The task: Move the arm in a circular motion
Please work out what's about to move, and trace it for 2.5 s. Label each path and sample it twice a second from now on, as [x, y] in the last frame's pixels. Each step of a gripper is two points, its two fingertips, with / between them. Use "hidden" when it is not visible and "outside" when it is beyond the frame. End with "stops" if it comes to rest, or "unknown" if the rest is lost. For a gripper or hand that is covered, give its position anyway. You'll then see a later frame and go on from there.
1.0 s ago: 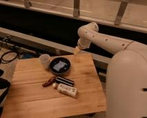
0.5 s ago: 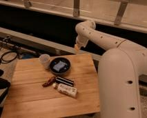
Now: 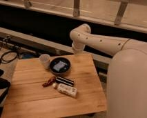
robot's right gripper: [75, 56]/[77, 54] [78, 61]/[79, 60] [73, 62]/[74, 61] [68, 65]/[69, 64] [67, 63]/[68, 62] [70, 63]/[71, 62]

